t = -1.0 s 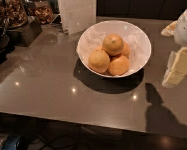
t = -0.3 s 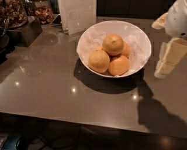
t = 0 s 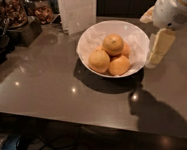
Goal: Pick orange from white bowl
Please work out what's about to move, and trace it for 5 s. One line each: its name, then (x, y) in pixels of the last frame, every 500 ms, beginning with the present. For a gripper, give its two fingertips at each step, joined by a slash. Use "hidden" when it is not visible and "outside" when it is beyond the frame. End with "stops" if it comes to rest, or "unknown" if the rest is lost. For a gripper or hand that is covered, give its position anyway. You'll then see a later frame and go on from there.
orange: (113, 45) (113, 45) (113, 45) (113, 45) (113, 45) (113, 45) (113, 44) (112, 44) (112, 44) (112, 42) (119, 40)
robot gripper: (150, 67)/(141, 21) (140, 60)/(131, 18) (138, 59)/(130, 17) (131, 60)/(122, 24) (123, 62)/(114, 31) (119, 63)/(113, 34) (116, 61)/(112, 35) (114, 60)/(112, 36) (113, 57)/(111, 37) (112, 55)/(111, 33) (118, 55)/(117, 31)

